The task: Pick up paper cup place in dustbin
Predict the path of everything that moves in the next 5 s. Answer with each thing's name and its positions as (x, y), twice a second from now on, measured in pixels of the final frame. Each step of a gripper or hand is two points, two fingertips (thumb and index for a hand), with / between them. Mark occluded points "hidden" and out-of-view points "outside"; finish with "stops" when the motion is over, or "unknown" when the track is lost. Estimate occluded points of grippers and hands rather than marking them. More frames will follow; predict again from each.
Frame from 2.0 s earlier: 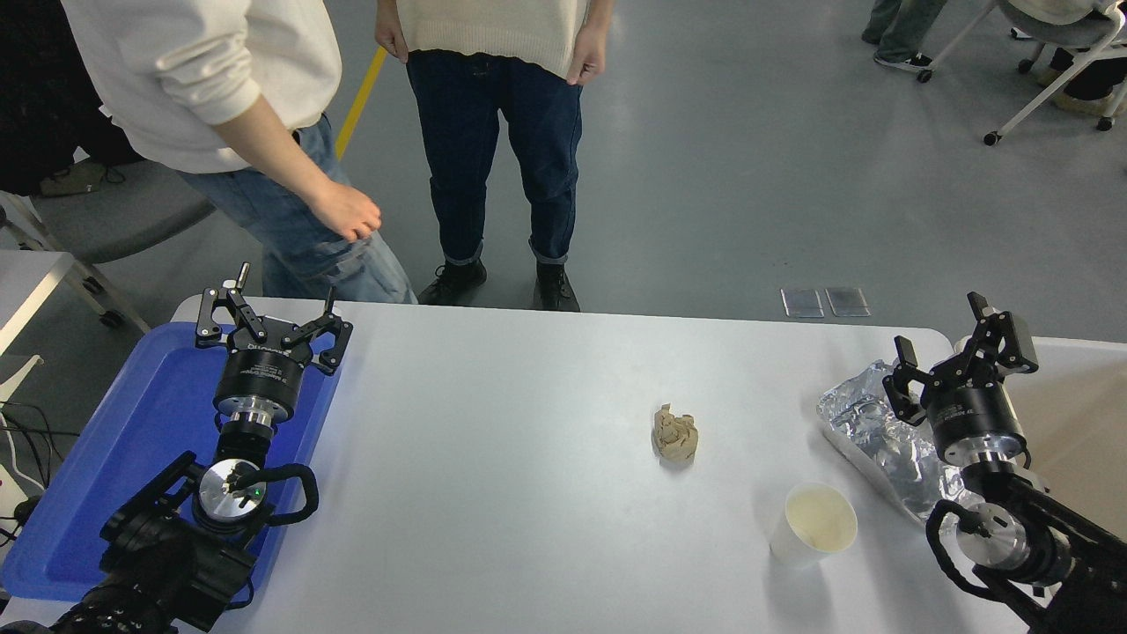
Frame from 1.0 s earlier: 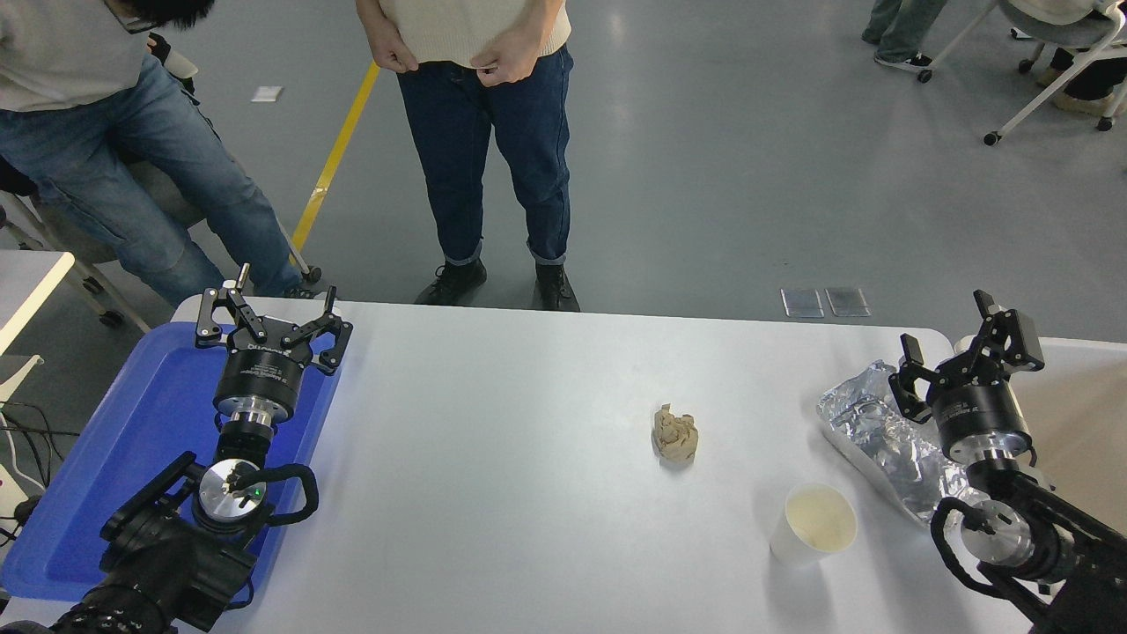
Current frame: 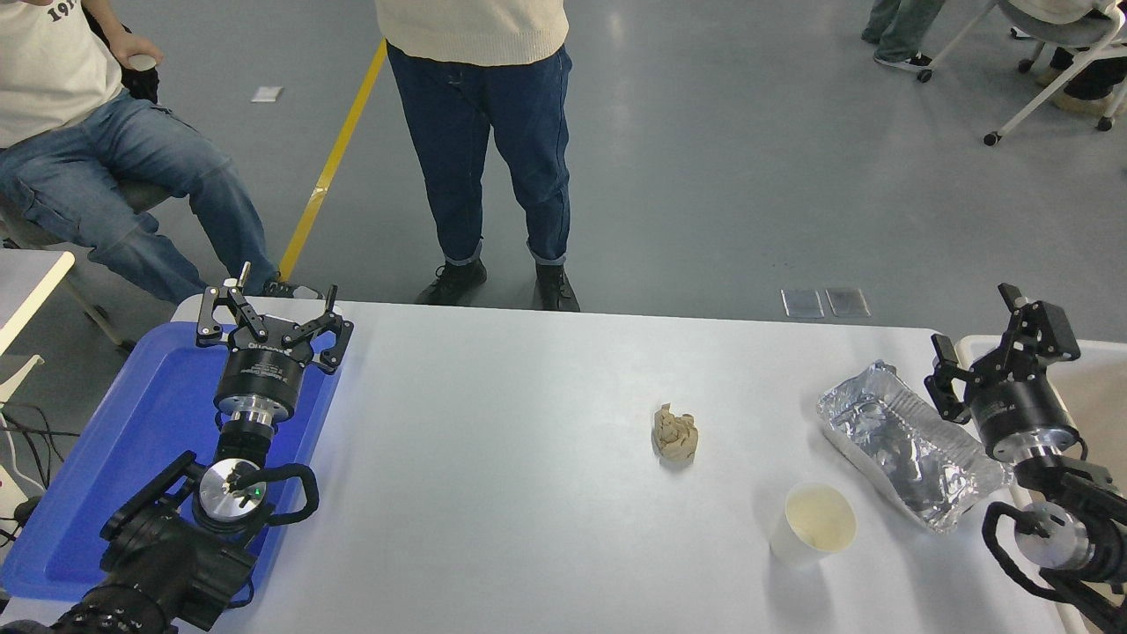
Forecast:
right gripper: (937, 336)/(1006, 285) (960, 342)/(1000, 277) (958, 353)/(960, 285) (939, 365)/(899, 300) (933, 377)/(851, 347) (989, 318)/(884, 317) (993, 312)/(884, 316) (974, 336)/(868, 337) (953, 440)/(858, 442) (930, 483)/(846, 488) (904, 508)/(826, 513)
seated person's left hand: outside outside outside outside outside outside (67, 207)/(74, 229) (204, 2)/(227, 5) outside outside outside
seated person's right hand: (136, 67)/(158, 62) (111, 65)/(132, 65) (96, 59)/(117, 59) (94, 55)/(115, 53) (134, 72)/(153, 70) (195, 118)/(211, 119) (199, 150)/(217, 161) (210, 171)/(228, 183) (239, 180)/(259, 194) (236, 184)/(256, 200) (230, 180)/(247, 194)

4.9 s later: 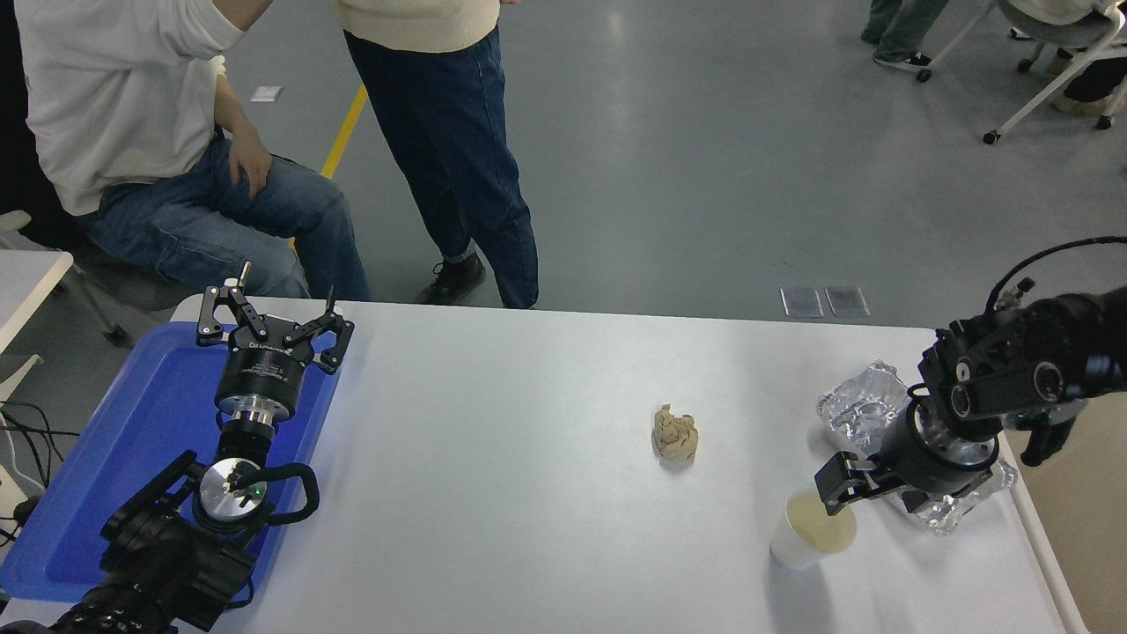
white paper cup: (812, 525) (812, 525) (812, 525) (807, 535) (811, 534) (859, 438) (889, 331) (934, 299) (1067, 337) hidden hidden
right gripper: (909, 505)/(829, 511) (886, 518)/(812, 523) (856, 518)/(820, 521) (846, 530)/(827, 531) (846, 532)/(838, 532) (904, 432)/(894, 433) (940, 327)/(929, 329) (985, 295)/(976, 297) outside outside outside
seated person's left hand: outside (328, 109)/(345, 125) (85, 197)/(94, 215) (118, 191)/(126, 211) (143, 190)/(148, 211) stops
seated person's right hand: (234, 181)/(252, 195) (215, 176)/(229, 190) (192, 178)/(207, 188) stops

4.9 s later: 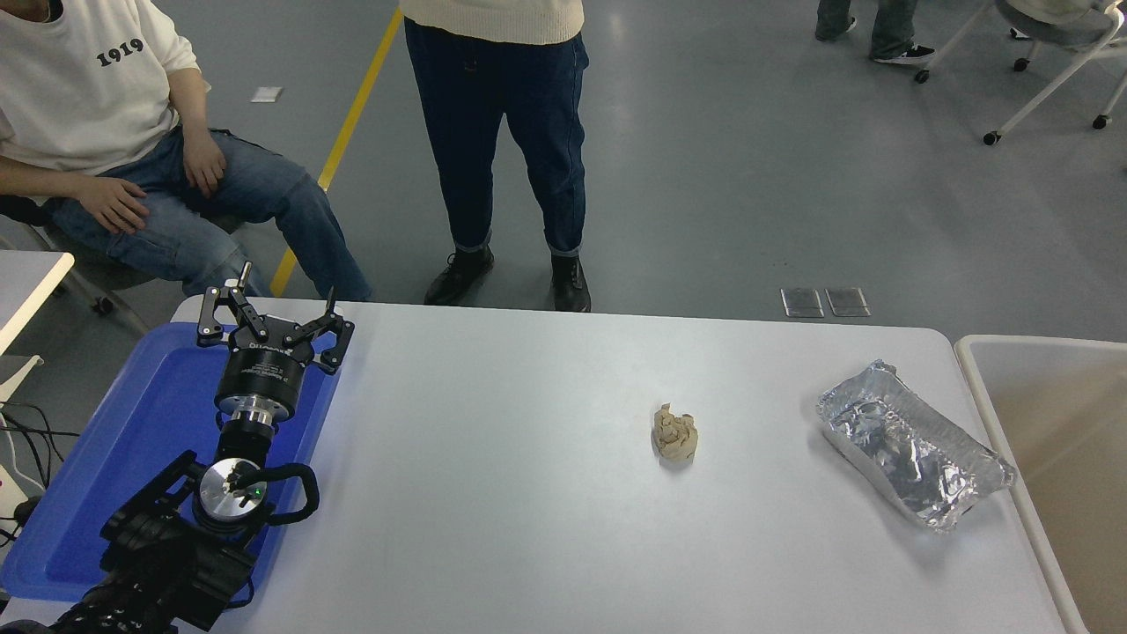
right gripper: outside outside outside outside outside outside outside outside outside (1125, 483)/(1095, 485) (1125, 390)/(1073, 393)
seated person's left hand: (143, 192)/(148, 213) (143, 192)/(148, 213) (143, 192)/(148, 213) (143, 191)/(148, 212) (144, 190)/(150, 211) (176, 199)/(178, 225) (199, 222)/(201, 248) (217, 241)/(219, 266) (213, 242)/(214, 265) (215, 247)/(212, 271) (229, 261)/(220, 284)
standing person's right hand: outside outside (519, 25)/(529, 52) (552, 40)/(564, 51) (583, 11)/(588, 16) (583, 24)/(592, 26) (543, 28)/(553, 34) (511, 30)/(521, 41) outside outside outside

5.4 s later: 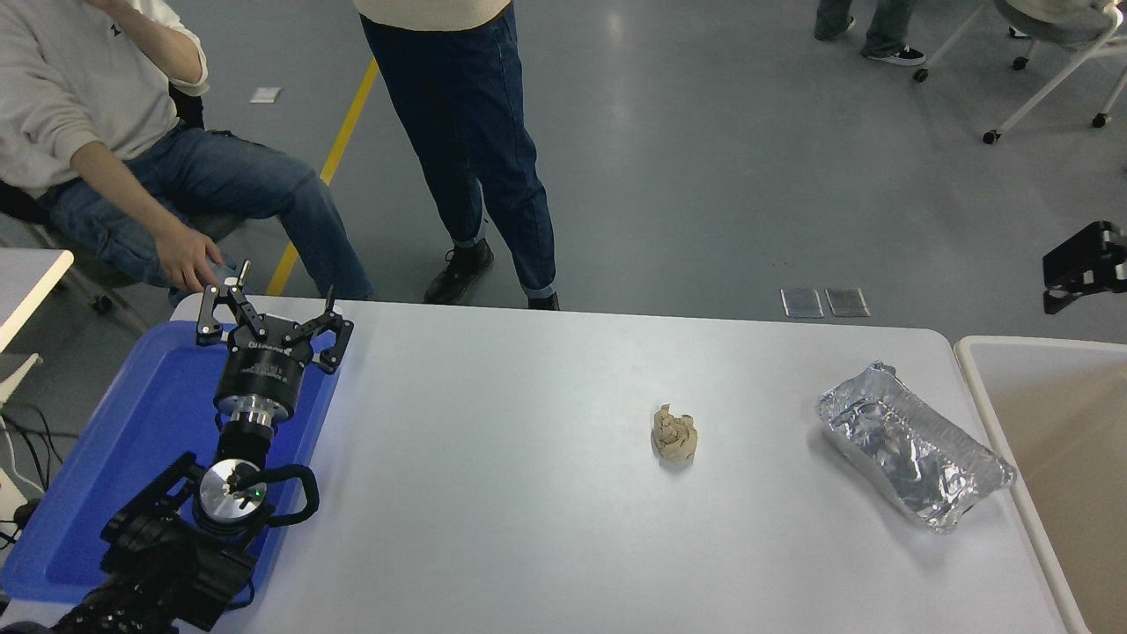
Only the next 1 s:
right gripper: (1125, 306)/(1050, 312) (972, 251)/(866, 265) (967, 259)/(861, 276)

